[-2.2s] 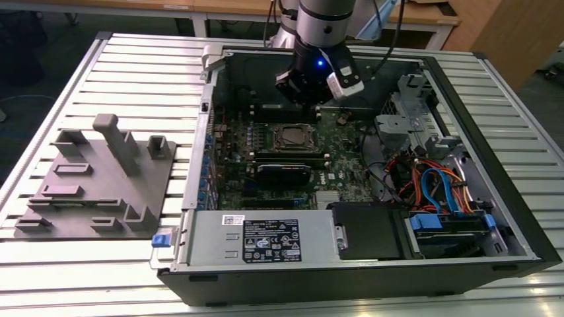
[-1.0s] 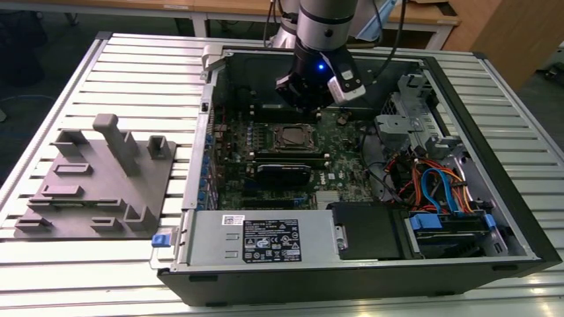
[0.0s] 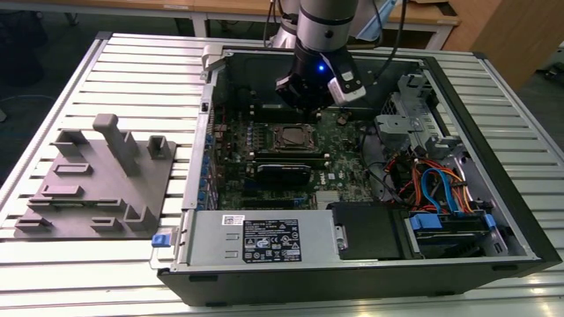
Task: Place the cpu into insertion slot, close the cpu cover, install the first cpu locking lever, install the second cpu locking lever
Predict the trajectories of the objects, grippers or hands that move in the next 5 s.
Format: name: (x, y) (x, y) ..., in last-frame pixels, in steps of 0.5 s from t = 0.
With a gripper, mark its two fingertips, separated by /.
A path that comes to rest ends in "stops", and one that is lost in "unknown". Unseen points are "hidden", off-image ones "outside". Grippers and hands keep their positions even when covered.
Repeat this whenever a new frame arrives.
gripper: (303, 126)/(303, 126) (304, 126)/(303, 126) (304, 126)/(303, 126) (304, 126)/(303, 126) (304, 126)/(303, 126) (303, 126)/(303, 126) (302, 126)/(301, 126) (302, 127)/(302, 127) (302, 130)/(302, 130) (302, 133)/(302, 133) (300, 137)/(300, 137)

